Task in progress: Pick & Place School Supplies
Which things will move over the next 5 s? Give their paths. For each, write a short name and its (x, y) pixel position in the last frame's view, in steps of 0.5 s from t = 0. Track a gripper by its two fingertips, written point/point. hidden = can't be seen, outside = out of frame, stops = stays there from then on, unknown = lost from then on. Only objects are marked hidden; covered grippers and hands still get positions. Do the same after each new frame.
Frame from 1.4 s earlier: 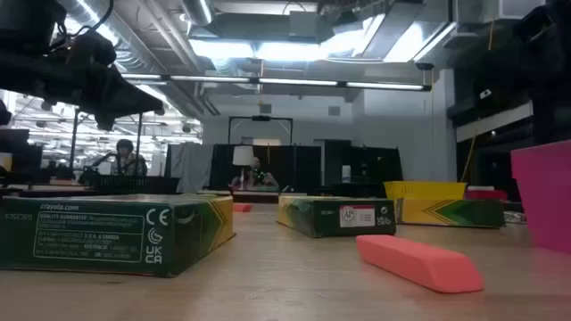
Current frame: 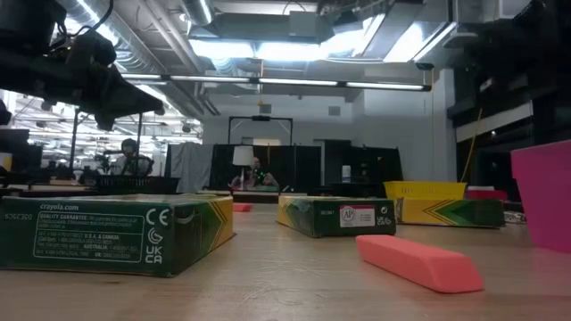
robot's left gripper: (162, 108)/(162, 107) (163, 107)/(163, 107) (167, 66)/(167, 65) outside (176, 6)/(175, 4) (183, 45)/(183, 43) (220, 90)/(222, 82) (243, 103)/(243, 102) (176, 76)/(176, 75) (108, 44)/(107, 43) (88, 100)/(88, 100)
robot's right gripper: (478, 17)/(465, 32) (467, 1)/(459, 18) outside outside outside outside/(504, 17) (491, 13)/(498, 32) outside outside outside outside

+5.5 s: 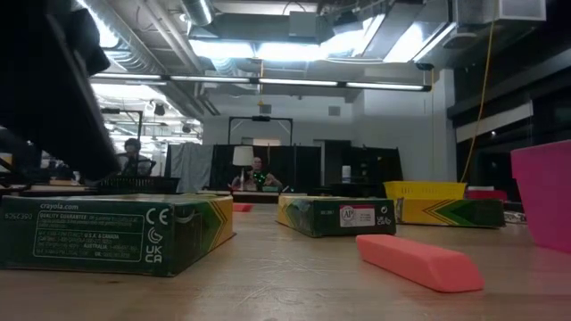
green and yellow crayon box: (112, 233) (112, 233) (61, 174) (31, 138) (34, 139) (40, 141) stops
robot's left gripper: (106, 174)/(106, 174) (114, 183)/(114, 183) (12, 225)/(11, 225) outside outside outside outside outside outside (97, 40)/(97, 40) (93, 2)/(92, 2)

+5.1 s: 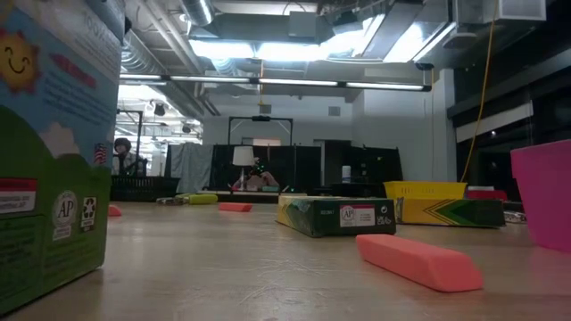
green and yellow crayon box: (43, 143) (43, 143) (43, 143) (43, 143) (43, 143) (43, 143) (40, 142) (90, 125) (344, 61) hidden hidden
robot's left gripper: (96, 3)/(96, 2) (107, 57)/(106, 57) (102, 61)/(101, 60) (104, 62)/(104, 62) (105, 66)/(104, 66) (103, 71)/(103, 71) (102, 72)/(102, 72) (101, 77)/(100, 77) (102, 83)/(102, 83) (95, 77)/(95, 77) (66, 93)/(65, 92)
robot's right gripper: outside outside outside outside outside outside/(109, 18) outside outside outside outside outside

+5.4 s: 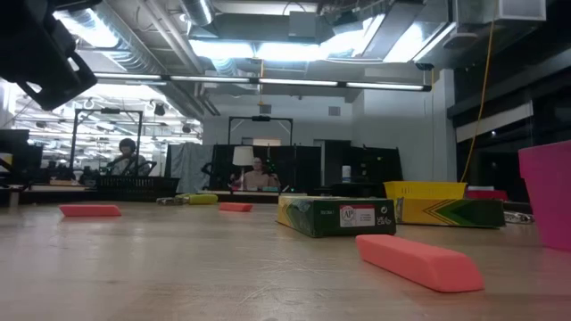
robot's left gripper: (70, 87)/(70, 86) (93, 68)/(92, 68) (97, 63)/(97, 63) (100, 64)/(100, 63) (133, 72)/(133, 71) (170, 66)/(170, 65) (173, 130)/(178, 121) (223, 160)/(231, 150) (236, 162)/(243, 154) (222, 165)/(227, 157) (219, 161)/(224, 152)
robot's right gripper: outside outside outside outside (494, 48)/(517, 55) (397, 89)/(414, 102) (441, 144)/(457, 151) (408, 143)/(422, 157) (346, 126)/(365, 144) (341, 157)/(363, 173) (344, 171)/(356, 179)

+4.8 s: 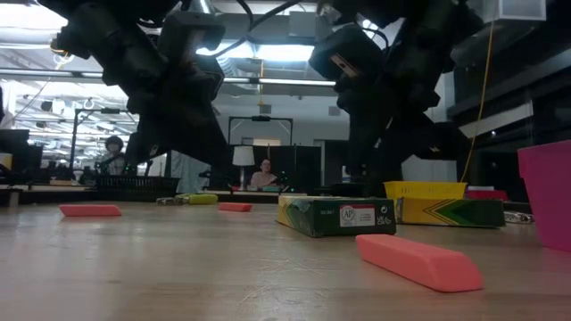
green and yellow crayon box: (335, 216) (334, 216) (332, 216) (330, 217) (334, 214) (359, 143) hidden hidden hidden hidden hidden
robot's left gripper: (218, 163)/(224, 155) (227, 151)/(232, 142) (228, 138)/(233, 128) (225, 119)/(230, 109) (214, 125)/(218, 115) (187, 136)/(191, 128) (174, 141)/(177, 134) (169, 140)/(171, 133) (170, 139)/(173, 132) (165, 133)/(169, 125) (177, 121)/(180, 112)
robot's right gripper: (346, 168)/(363, 180) (345, 174)/(355, 181) (346, 190)/(357, 197) (334, 197)/(345, 204) (343, 198)/(343, 198) (369, 132)/(369, 132) (530, 66)/(530, 66) outside outside (516, 164)/(541, 169) (492, 191)/(511, 196)

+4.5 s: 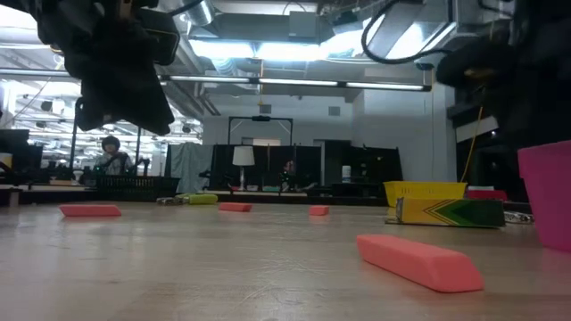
green and yellow crayon box: (450, 212) (450, 212) (449, 212) (447, 212) (445, 212) (445, 212) (434, 212) (420, 211) stops
robot's left gripper: (165, 133)/(169, 125) (177, 121)/(180, 112) (180, 122)/(184, 113) (181, 122)/(184, 113) (180, 122)/(183, 113) (179, 122)/(182, 113) (178, 122)/(182, 112) (178, 122)/(182, 112) (179, 123)/(183, 114) (203, 112)/(208, 102) (219, 102)/(224, 92)
robot's right gripper: (516, 164)/(541, 169) (492, 191)/(511, 196) (491, 196)/(494, 197) (480, 188)/(487, 190) (477, 187)/(492, 192) (482, 197)/(497, 202) (483, 200)/(484, 200) (447, 166)/(447, 166) (436, 160)/(446, 165) (454, 181)/(457, 183) (456, 186)/(456, 186)

